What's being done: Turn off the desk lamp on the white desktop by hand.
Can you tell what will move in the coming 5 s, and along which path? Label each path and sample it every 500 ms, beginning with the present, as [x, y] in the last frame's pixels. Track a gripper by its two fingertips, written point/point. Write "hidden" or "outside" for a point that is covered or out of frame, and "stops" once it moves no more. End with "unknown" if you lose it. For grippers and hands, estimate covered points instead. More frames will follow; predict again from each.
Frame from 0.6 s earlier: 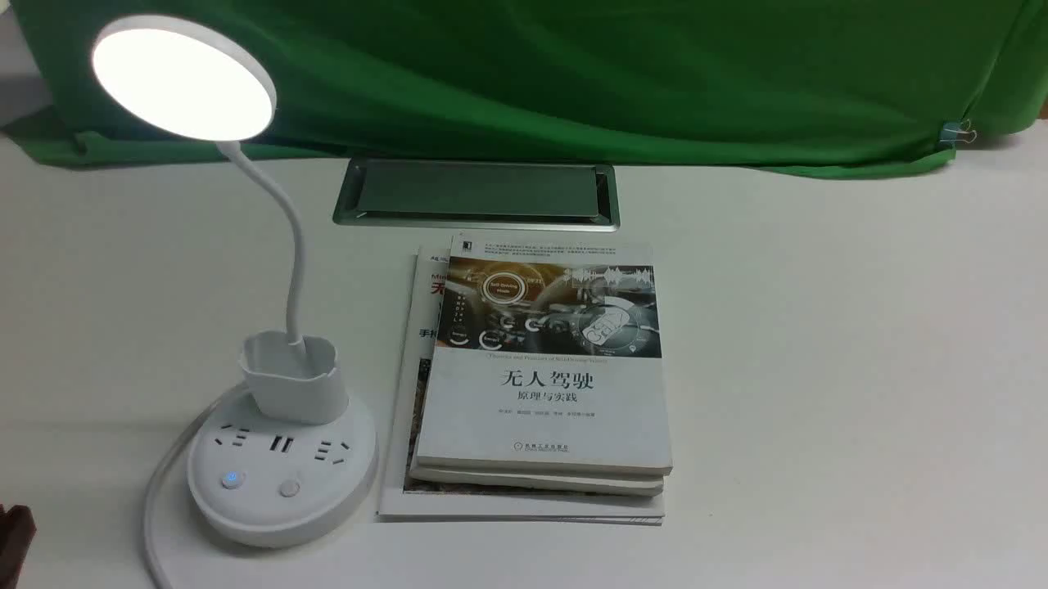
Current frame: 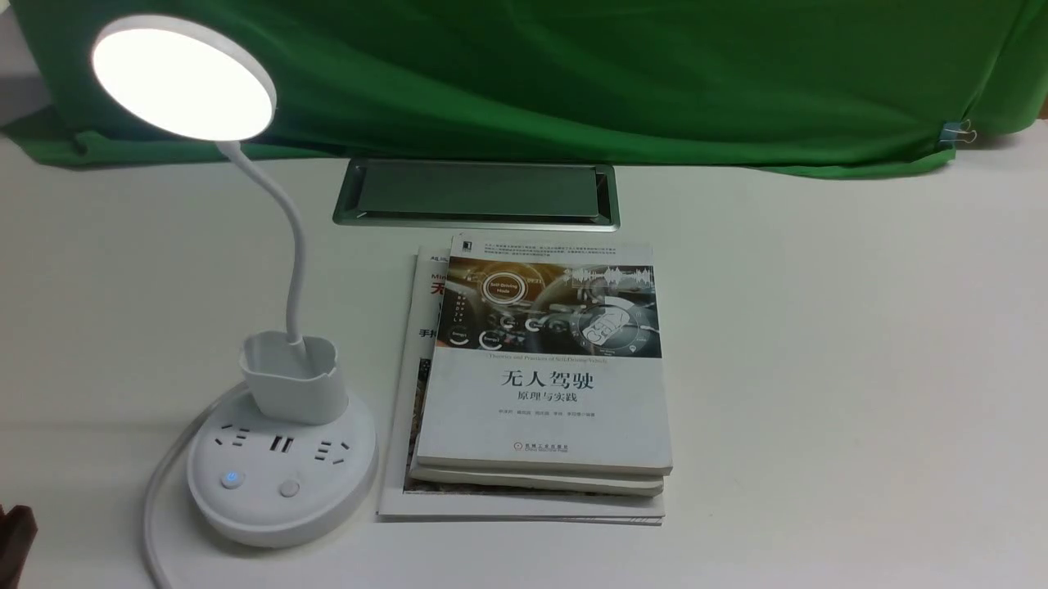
robot's left gripper: outside/[4, 523] outside outside [67, 285]/[83, 283] [251, 480]/[263, 483] [286, 478]/[298, 482] [281, 437]/[293, 440] [292, 477]/[304, 480] [197, 322]/[212, 325] outside outside

